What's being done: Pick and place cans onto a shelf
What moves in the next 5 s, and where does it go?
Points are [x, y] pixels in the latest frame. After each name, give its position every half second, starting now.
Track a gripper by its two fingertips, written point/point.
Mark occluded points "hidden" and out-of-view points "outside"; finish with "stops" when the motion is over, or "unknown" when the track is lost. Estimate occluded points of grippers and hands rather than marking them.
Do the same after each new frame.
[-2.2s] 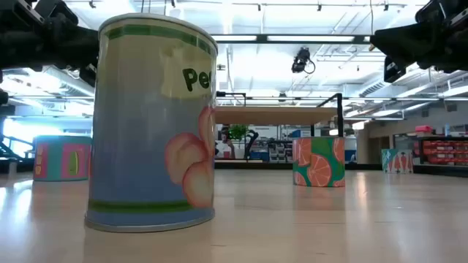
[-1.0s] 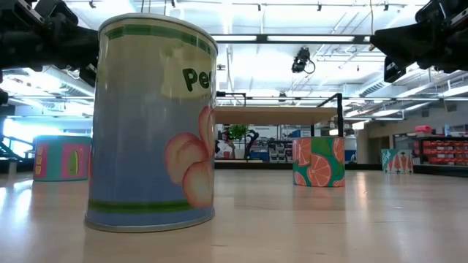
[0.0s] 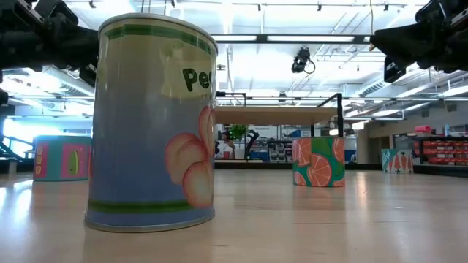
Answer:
small teal patterned can: [397, 161] [397, 161] [397, 161] [397, 161] [397, 161] [397, 161] [397, 161] [393, 160] [385, 152] [331, 85] [301, 82]
robot's right gripper: [373, 37]/[369, 41] [373, 37]/[369, 41] outside [362, 28]/[364, 30] [345, 83]/[365, 93] [371, 123]/[407, 127] [379, 147]/[416, 147] [374, 157]/[405, 161] [371, 148]/[395, 150] [322, 78]/[342, 82] [275, 66]/[295, 68]

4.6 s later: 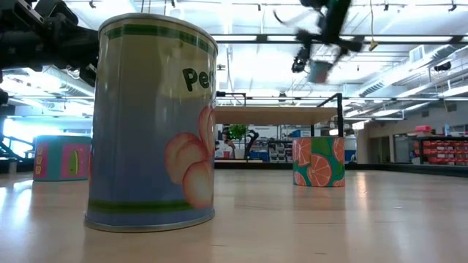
small teal patterned can: [320, 72] [296, 85] [295, 97] [302, 104] [303, 106] [303, 106] [302, 106] stops
robot's right gripper: [306, 66]/[325, 71] [277, 72]/[297, 73] [284, 97]/[305, 97] [288, 106]/[309, 107] [289, 100]/[314, 101] [295, 86]/[318, 87] [291, 94]/[313, 101] [285, 94]/[306, 103] [280, 34]/[295, 48] [330, 23]/[309, 54] [335, 110]/[304, 123]

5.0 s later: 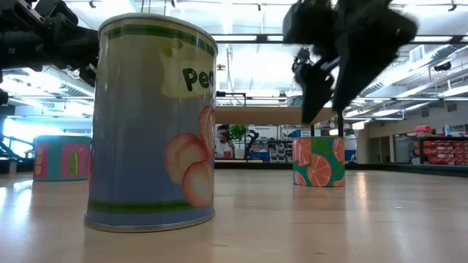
green grapefruit can: [319, 161] [314, 130] [309, 98] [306, 80] [308, 90] [308, 96] stops
robot's right gripper: [335, 110]/[304, 123] [332, 159]/[305, 159] [326, 124]/[308, 130] [298, 73]/[312, 79] [298, 96]/[318, 99] [297, 97]/[321, 99] [286, 73]/[309, 77] outside outside outside outside/[148, 55]

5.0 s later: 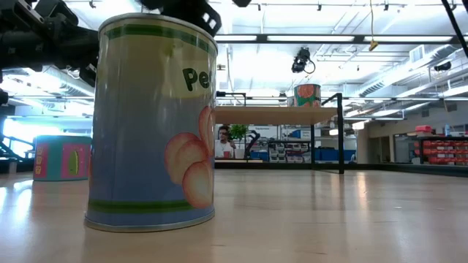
tall peaches can: [153, 123] [149, 124] [198, 84] [244, 58] [270, 84] [271, 91] [267, 98] stops
robot's right gripper: outside/[148, 55] [165, 59]/[145, 90] outside/[173, 29] [239, 49]/[254, 58] [260, 76]/[276, 81] [260, 87]/[275, 91] [256, 92]/[272, 97] [246, 61]/[263, 69] outside outside outside

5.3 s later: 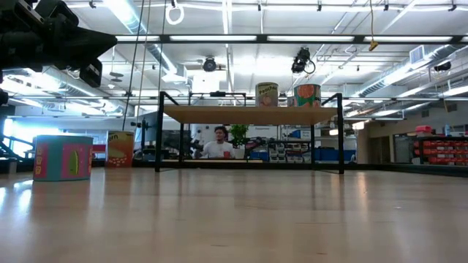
tall yellow and blue can: hidden hidden hidden hidden hidden [265, 46] [268, 61] [270, 75] [270, 81] [270, 87] [270, 88]
robot's right gripper: outside outside outside outside [389, 12]/[332, 31] [280, 31]/[274, 44] [275, 57]/[274, 64] [280, 74]/[280, 81] [277, 77]/[277, 84] [270, 76]/[272, 83] [269, 75]/[272, 82]

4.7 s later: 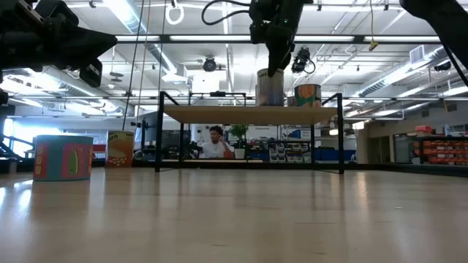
robot's left gripper: [115, 41]/[114, 39] [115, 41]/[114, 39] [115, 41]/[114, 39] [110, 8]/[108, 5] [122, 4]/[122, 3] outside outside outside outside outside outside
robot's right gripper: [270, 75]/[272, 82] [269, 74]/[272, 82] [264, 60]/[269, 67] [260, 2]/[270, 20] outside outside outside outside outside outside outside

